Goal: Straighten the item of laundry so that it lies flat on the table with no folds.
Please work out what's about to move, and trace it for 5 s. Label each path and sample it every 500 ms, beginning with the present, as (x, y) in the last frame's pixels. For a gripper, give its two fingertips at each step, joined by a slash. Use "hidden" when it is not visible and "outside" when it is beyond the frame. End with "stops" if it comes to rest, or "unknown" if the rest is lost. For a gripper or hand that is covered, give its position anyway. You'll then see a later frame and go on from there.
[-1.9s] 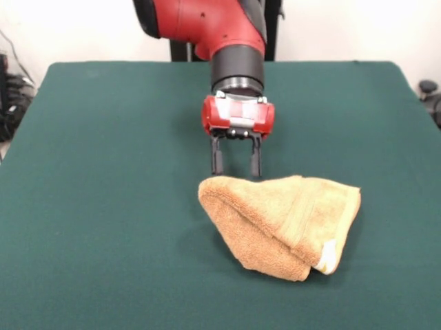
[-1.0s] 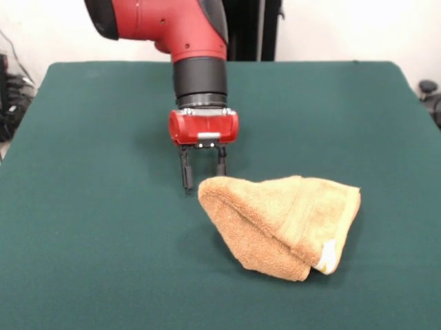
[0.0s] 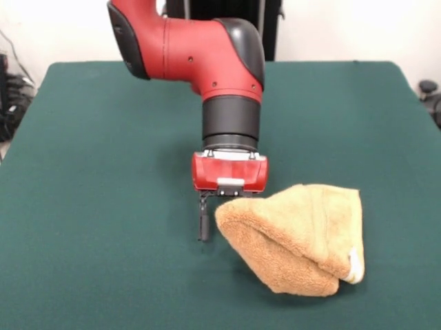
orange towel: (299, 239) (303, 240) (310, 242) (312, 247) (314, 251) (317, 254) (321, 257) (336, 261) (350, 263) (363, 262) (387, 262)
gripper: (240, 243)/(209, 242) (245, 245)/(214, 245) (261, 249)/(231, 253) (262, 258)/(231, 266) (263, 262)/(233, 270) (264, 268)/(234, 276) (270, 273)/(241, 281) (294, 275)/(266, 284) (311, 274)/(283, 283) (325, 271)/(297, 281) (352, 274)/(320, 284)

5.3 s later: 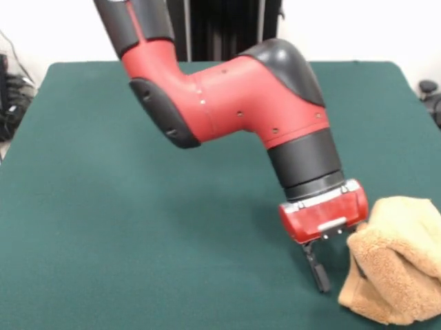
orange towel: (402, 263) (409, 265) (411, 265) (413, 264) (410, 265) stops
gripper: (365, 279)/(334, 289) (371, 287)/(343, 298) (371, 287)/(350, 297) (372, 281)/(359, 288) (346, 281)/(333, 286) (321, 286)/(307, 291) (305, 299)/(283, 305) (220, 313)/(186, 315) (226, 313)/(192, 314) (225, 316)/(193, 317) (227, 320)/(196, 320)

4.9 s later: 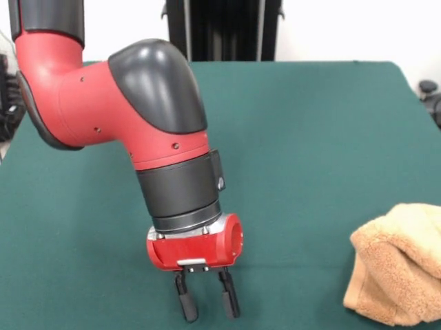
gripper: (228, 319)/(197, 319) (227, 323)/(197, 322) (236, 320)/(206, 320) (249, 317)/(219, 317) (273, 311)/(242, 312) (281, 309)/(250, 310) (286, 306)/(256, 308) (297, 299)/(267, 301) (306, 294)/(276, 295) (316, 290)/(286, 292) (319, 289)/(290, 292)

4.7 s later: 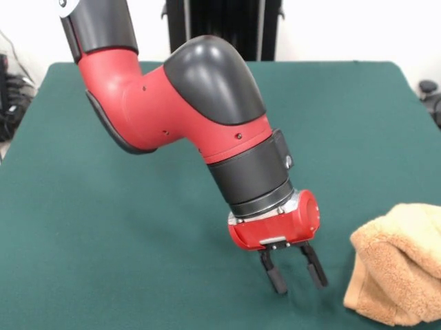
orange towel: (407, 266) (407, 266) (407, 266) (407, 266) (407, 266) (407, 266) (407, 266) (407, 266) (409, 264) (416, 256) (429, 237)
gripper: (318, 290)/(288, 292) (321, 289)/(291, 292) (330, 289)/(300, 292) (334, 289)/(304, 292) (336, 289)/(307, 292) (339, 288)/(310, 291) (352, 282)/(324, 285) (357, 281)/(329, 285) (369, 279)/(342, 282) (390, 260)/(365, 264) (415, 237)/(391, 242)

